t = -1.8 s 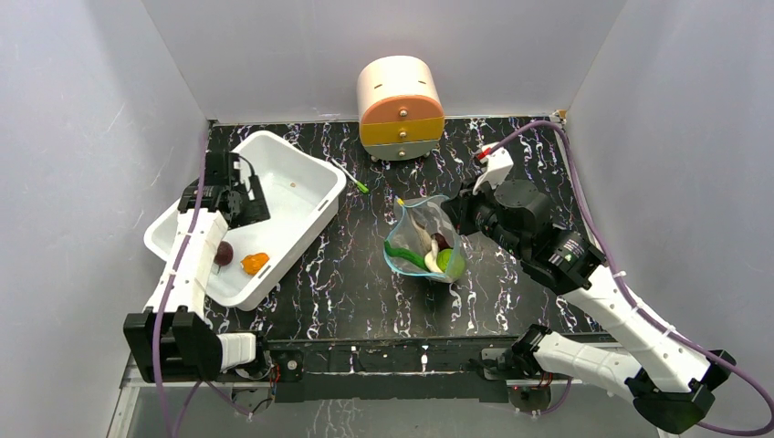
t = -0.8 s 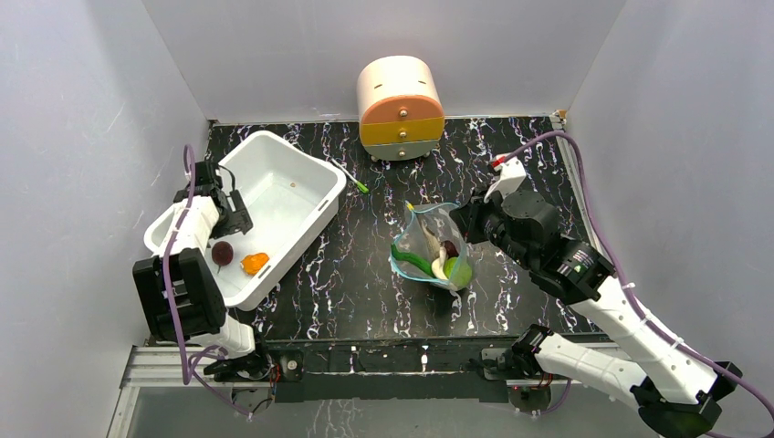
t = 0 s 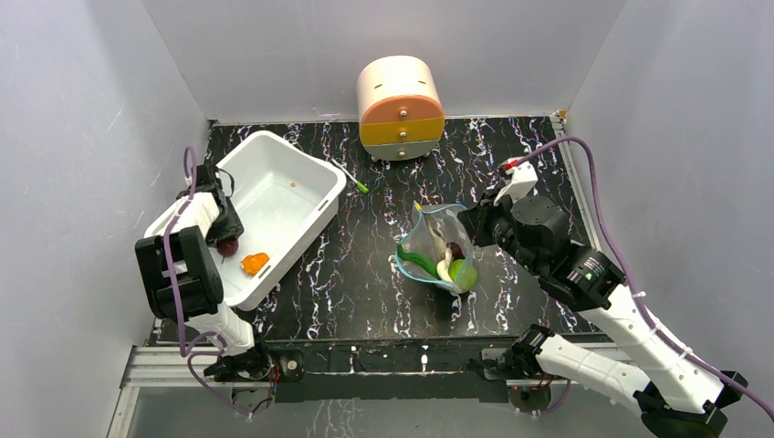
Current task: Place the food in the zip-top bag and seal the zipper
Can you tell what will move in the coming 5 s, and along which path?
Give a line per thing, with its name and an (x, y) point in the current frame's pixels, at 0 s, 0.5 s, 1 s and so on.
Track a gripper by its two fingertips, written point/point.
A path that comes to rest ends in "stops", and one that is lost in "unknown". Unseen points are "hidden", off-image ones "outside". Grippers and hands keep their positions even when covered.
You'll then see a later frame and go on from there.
clear zip-top bag with blue zipper: (437, 248) (436, 248) (432, 249) (421, 251) (409, 252) stops
dark red round fruit: (227, 246) (244, 235) (263, 217) (297, 201) (325, 197) (337, 213) (352, 219) (381, 231) (407, 243) (413, 259) (416, 261)
long green chili pepper: (417, 261) (417, 260) (411, 254) (399, 252) (386, 253) (383, 254) (386, 253) (389, 254) (393, 255) (390, 251) (389, 246)
round green lime: (463, 273) (462, 275) (457, 280) (445, 283) (428, 285) (416, 292) stops
grey toy fish: (438, 243) (438, 242) (437, 240) (426, 241) (412, 244) (405, 254) (407, 255) (408, 254) (408, 254) (409, 246) (411, 243)
small cream-white mushroom: (445, 267) (445, 268) (440, 272) (428, 275) (413, 275) (407, 275) (408, 275) (408, 273) (409, 271) hidden hidden
robot's left gripper: (222, 245)/(235, 240) (232, 237)/(246, 230) (256, 214)/(271, 210) (295, 198)/(309, 195) (327, 187)/(337, 187) (331, 214)/(337, 216) (341, 215)/(347, 215) (389, 235)/(396, 237) (399, 225)/(415, 232) (364, 223)/(379, 229) (368, 235)/(379, 238)
robot's right gripper: (459, 213)/(459, 213) (458, 216)/(458, 216) (453, 218)/(453, 218) (442, 223)/(442, 223) (421, 217)/(421, 217) (430, 239)/(430, 239) (435, 233)/(435, 233) (430, 231)/(430, 231) (430, 225)/(430, 225) stops

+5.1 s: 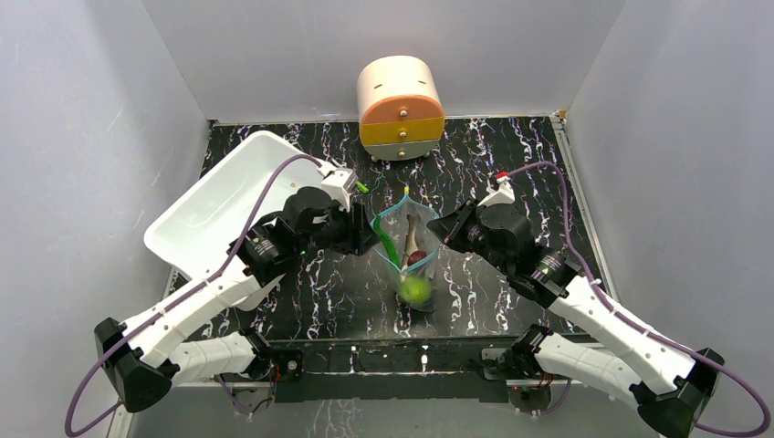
clear zip-top bag with blue zipper: (408, 253) (405, 249) (388, 241) (396, 250) (402, 248) (401, 248) (400, 248) (403, 249) (403, 249) (421, 231) (409, 265)
dark red round fruit: (417, 260) (415, 260) (397, 255) (406, 265) (411, 261) (411, 259) (411, 259) (412, 259) (412, 261) (434, 232) (416, 265)
long green chili pepper: (388, 244) (391, 246) (372, 268) (381, 279) (385, 277) (384, 276) (383, 276) (382, 276) (382, 276) (412, 241) (394, 270)
round green lime: (415, 289) (413, 290) (386, 283) (398, 295) (401, 288) (398, 285) (398, 284) (401, 285) (402, 287) (438, 255) (423, 290)
grey toy fish: (411, 242) (409, 242) (370, 264) (378, 273) hidden hidden hidden hidden hidden (403, 235) (384, 274)
small cream-white mushroom: hidden hidden (384, 266) (394, 277) (398, 271) (398, 269) (398, 269) (400, 269) (401, 270) hidden (414, 282)
robot's left gripper: (367, 235)/(379, 238) (383, 238)/(383, 238) (401, 234)/(401, 234) (403, 236)/(403, 236) (406, 241)/(406, 241) (403, 242)/(403, 242) (403, 242)/(403, 242) (405, 238)/(405, 238) (398, 237)/(403, 240) (359, 222)/(370, 237) (354, 242)/(362, 264)
robot's right gripper: (430, 223)/(430, 223) (429, 224)/(429, 224) (420, 214)/(420, 214) (420, 227)/(420, 227) (418, 226)/(425, 228) (414, 202)/(432, 209) (407, 195)/(415, 197) (411, 196)/(414, 196) (413, 197)/(413, 197) (410, 193)/(410, 193) (401, 239)/(401, 239)

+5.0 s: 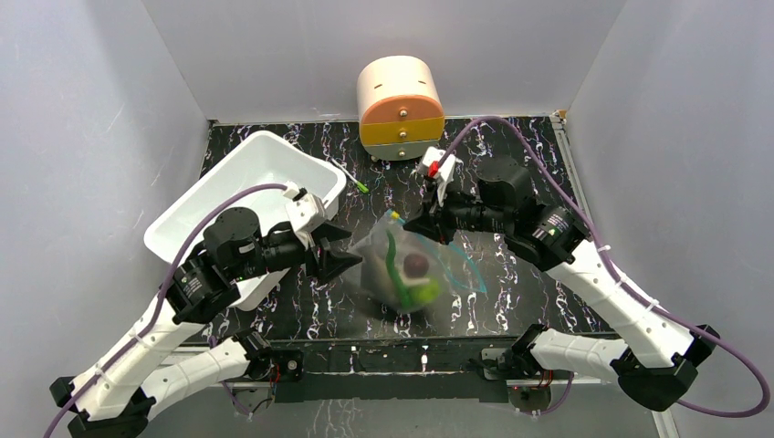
clear zip-top bag with blue zipper: (409, 265) (417, 273) (407, 290) (393, 286) (389, 282) (390, 281) (373, 290) (368, 293) (374, 288) (377, 288) (386, 289)
dark red round fruit: (416, 265) (418, 268) (412, 289) (401, 276) (398, 267) (399, 266) (372, 276) (367, 278) (377, 275) (389, 278) (398, 281)
long green chili pepper: (394, 270) (400, 281) (393, 298) (390, 292) (391, 287) (390, 286) (373, 294) (374, 295) (381, 289) (379, 290) (384, 294)
round green lime: (423, 290) (430, 290) (423, 313) (416, 293) (415, 281) (416, 280) (388, 300) (383, 306) (392, 299) (395, 300) (409, 300)
grey toy fish: (383, 273) (390, 284) (380, 303) (374, 298) (374, 293) (373, 292) (353, 300) (349, 302) (356, 298) (358, 298) (366, 300)
small cream-white mushroom: (414, 282) (417, 282) (413, 304) (407, 289) (405, 279) (406, 281) (385, 296) (383, 300) (392, 293) (394, 294) (403, 296)
robot's left gripper: (354, 236)/(363, 256) (368, 248)/(374, 268) (385, 252)/(386, 260) (385, 262)/(385, 262) (386, 260)/(386, 260) (384, 261)/(384, 261) (376, 260)/(376, 260) (383, 252)/(386, 266) (381, 256)/(381, 256) (381, 255)/(382, 260) (391, 259)/(391, 259)
robot's right gripper: (403, 225)/(403, 225) (397, 250)/(397, 250) (395, 253)/(395, 253) (399, 255)/(400, 248) (386, 254)/(386, 243) (380, 253)/(380, 252) (387, 258)/(387, 258) (387, 253)/(387, 252) (389, 256)/(389, 256) (400, 262)/(400, 261) (394, 265)/(394, 265)

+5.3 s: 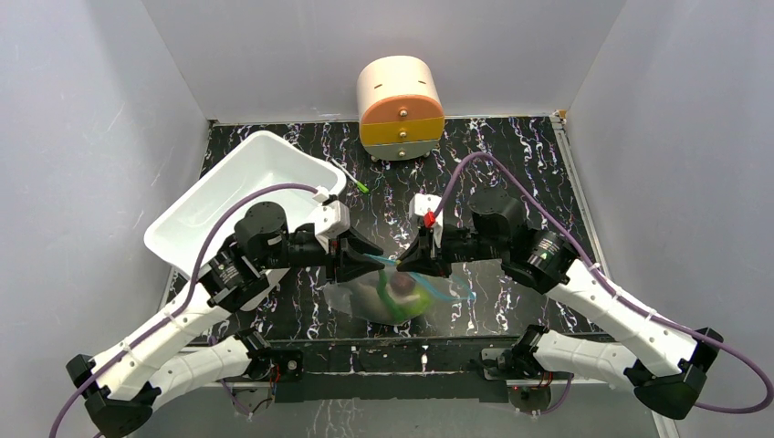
clear zip-top bag with blue zipper: (391, 289) (391, 290) (391, 291) (387, 288) (382, 284) (386, 284) (394, 282) (403, 280) (406, 285) (409, 290) (412, 279)
dark red round fruit: (403, 283) (402, 283) (402, 283) (397, 279) (392, 275) (397, 274) (405, 271) (414, 271) (418, 277) (421, 283) (418, 276)
long green chili pepper: (387, 296) (387, 296) (387, 296) (381, 292) (374, 288) (378, 289) (383, 288) (392, 287) (399, 296) (407, 305) (410, 293)
round green lime: (417, 300) (416, 300) (417, 300) (413, 295) (409, 290) (417, 290) (427, 288) (439, 286) (445, 291) (451, 297) (449, 286)
grey toy fish: (371, 301) (371, 301) (371, 301) (367, 299) (363, 296) (368, 297) (376, 296) (385, 295) (393, 304) (402, 313) (407, 305)
small cream-white mushroom: (408, 298) (408, 298) (408, 298) (403, 294) (398, 290) (404, 290) (411, 288) (419, 286) (425, 292) (432, 298) (435, 287)
robot's left gripper: (384, 255)/(385, 264) (379, 256)/(380, 262) (378, 258)/(378, 258) (367, 251)/(367, 251) (355, 248)/(355, 248) (349, 246)/(349, 246) (345, 242)/(345, 242) (346, 246)/(346, 246) (349, 261)/(349, 261) (353, 247)/(364, 262) (331, 233)/(357, 258)
robot's right gripper: (396, 266)/(396, 265) (396, 266)/(396, 265) (396, 265)/(396, 265) (400, 260)/(400, 260) (410, 260)/(410, 260) (436, 263)/(436, 263) (465, 262)/(465, 262) (471, 253)/(471, 253) (460, 262)/(460, 262) (458, 256)/(458, 256) (462, 229)/(462, 229)

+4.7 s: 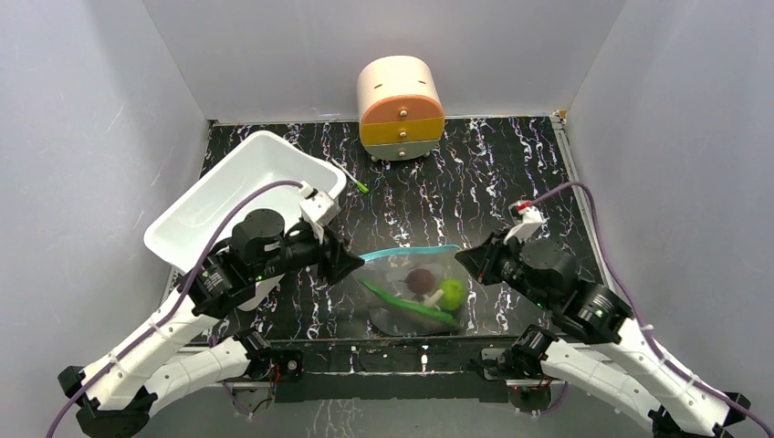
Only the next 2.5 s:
clear zip-top bag with blue zipper: (410, 289) (413, 274) (423, 257) (432, 255) stops
dark red round fruit: (420, 282) (416, 273) (421, 261) (427, 250) stops
long green chili pepper: (408, 306) (411, 286) (420, 267) (433, 246) stops
round green lime: (450, 294) (449, 281) (454, 273) (460, 261) stops
grey toy fish: (404, 313) (409, 300) (417, 282) (423, 261) stops
small cream-white mushroom: (433, 298) (436, 281) (445, 266) (451, 249) stops
robot's left gripper: (352, 244)/(365, 260) (329, 233)/(356, 257) (307, 241)/(338, 254) (304, 246)/(338, 251) (277, 217)/(311, 222) (269, 227)/(304, 232)
robot's right gripper: (458, 254)/(458, 254) (462, 229)/(462, 229) (482, 225)/(485, 225) (467, 216)/(500, 217) (464, 213)/(500, 210) (478, 235)/(508, 229)

